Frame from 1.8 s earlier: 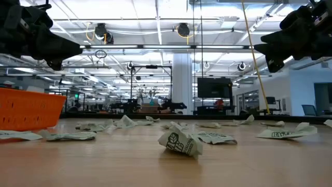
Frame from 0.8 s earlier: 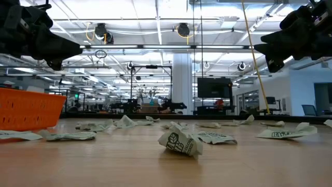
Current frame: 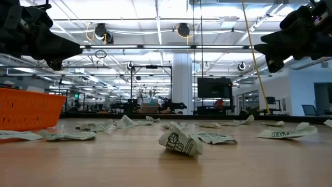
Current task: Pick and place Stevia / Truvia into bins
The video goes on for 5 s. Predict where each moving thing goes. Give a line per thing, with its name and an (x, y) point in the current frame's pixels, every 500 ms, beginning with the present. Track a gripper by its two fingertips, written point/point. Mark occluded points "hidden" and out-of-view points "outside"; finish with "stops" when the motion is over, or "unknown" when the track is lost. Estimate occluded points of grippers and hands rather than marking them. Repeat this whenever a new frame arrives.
robot's left gripper: (82, 50)/(79, 47) (82, 50)/(79, 47) (82, 50)/(79, 47) (82, 50)/(79, 47) (82, 50)/(79, 47) (82, 50)/(79, 47) (83, 41)/(80, 37) (81, 17)/(79, 13) (81, 18)/(79, 13) (81, 18)/(79, 12) (82, 21)/(81, 15)

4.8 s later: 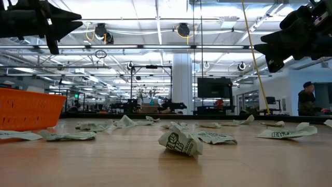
crumpled green stevia packet: (244, 121) (244, 121) (244, 121) (244, 121) (244, 121) (244, 121) (242, 118) (239, 115) (237, 111) (205, 51) (141, 35)
robot's left gripper: (82, 21)/(81, 16) (82, 21)/(81, 15) (88, 3)/outside (111, 20)/(112, 17) (119, 32)/(120, 30) (128, 22)/(129, 19) (128, 28)/(129, 25) (128, 28)/(129, 25) (128, 28)/(129, 25) (126, 29)/(128, 28) (120, 23)/(123, 21)
robot's right gripper: (259, 54)/(254, 60) (259, 54)/(254, 60) (259, 55)/(254, 61) (259, 53)/(254, 59) outside/(261, 5) (229, 14)/(228, 19) (242, 103)/(242, 101) (248, 122)/(248, 120) (235, 114)/(235, 114) (200, 55)/(200, 55) (149, 20)/(149, 20)

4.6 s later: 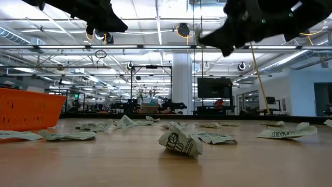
crumpled green stevia packet: (199, 39) (127, 34) (63, 36) (37, 57) hidden hidden hidden hidden hidden hidden hidden
robot's left gripper: (125, 29)/(127, 27) (116, 21)/(119, 19) (107, 22)/(110, 21) (107, 25)/(110, 24) (109, 26)/(111, 24) (112, 27)/(111, 24) (80, 11)/(70, 2) (34, 63)/(14, 54) (10, 110)/outside outside (24, 120)/(21, 120)
robot's right gripper: (197, 43)/(197, 43) (132, 25)/(132, 25) (67, 47)/(67, 47) (46, 71)/(46, 71) (44, 71)/(49, 72) (103, 24)/(104, 28) (177, 18)/(177, 20) (192, 29)/(192, 31) (206, 38)/(206, 41) (206, 38)/(206, 41) (204, 32)/(203, 35)

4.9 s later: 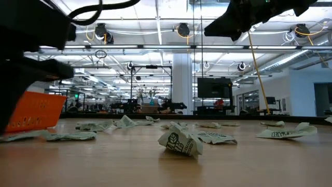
crumpled green stevia packet: (153, 119) (153, 119) (153, 119) (153, 119) (153, 119) (153, 119) (153, 119) (153, 119) (153, 119) (123, 102) (85, 81)
robot's left gripper: (7, 136)/outside (67, 43)/(67, 43) (16, 77)/(15, 77) (16, 108)/(12, 108) (78, 52)/(75, 50) (143, 50)/(144, 49) (148, 104)/(150, 105) (148, 113)/(150, 114) (148, 114)/(150, 115) (144, 125)/(145, 125) (117, 76)/(117, 76)
robot's right gripper: (204, 32)/(204, 35) (204, 32)/(203, 35) (206, 39)/(206, 41) (208, 45)/(207, 48) (207, 44)/(207, 46) (204, 37)/(204, 39) (205, 40)/(205, 42) (208, 46)/(207, 48) (209, 48)/(209, 50) stops

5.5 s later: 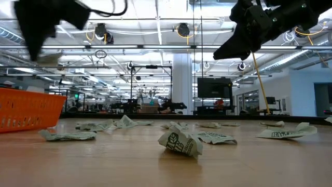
crumpled green stevia packet: (67, 136) (67, 136) (67, 136) (67, 136) (68, 136) (73, 134) (44, 83) hidden hidden hidden hidden
robot's left gripper: (29, 61)/(29, 61) outside (21, 76)/(16, 73) (102, 49)/(100, 39) (56, 131)/(43, 128) (57, 146)/(50, 147) (49, 59)/(49, 59) outside outside outside (87, 74)/(86, 71)
robot's right gripper: (212, 56)/(212, 59) (212, 58)/(212, 60) (208, 28)/(206, 32) (202, 35)/(199, 39) (202, 25)/(199, 30) (202, 25)/(199, 30) (202, 25)/(199, 30) (205, 31)/(201, 36) (205, 31)/(201, 36) (204, 29)/(200, 34) (203, 27)/(199, 31)

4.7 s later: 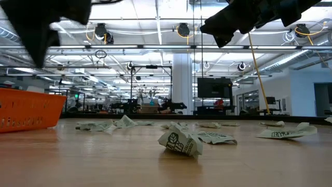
crumpled green stevia packet: (96, 127) (94, 127) (92, 126) (88, 126) (84, 126) (83, 126) (85, 126) (73, 90) (28, 78) hidden hidden
robot's left gripper: (41, 68)/(38, 64) (95, 100)/(94, 99) (102, 123)/(100, 123) (97, 124)/(97, 124) (99, 117)/(99, 117) (102, 117)/(98, 117) (98, 130)/(94, 130) (88, 97)/(88, 97) (28, 73)/(27, 73) outside (7, 92)/outside
robot's right gripper: (203, 26)/(199, 31) (203, 27)/(199, 32) (204, 30)/(200, 35) (204, 30)/(201, 35) (204, 31)/(201, 35) (204, 31)/(201, 36) (205, 32)/(201, 36) (205, 33)/(202, 37) (209, 41)/(205, 45) (209, 41)/(205, 46) (207, 38)/(204, 42)

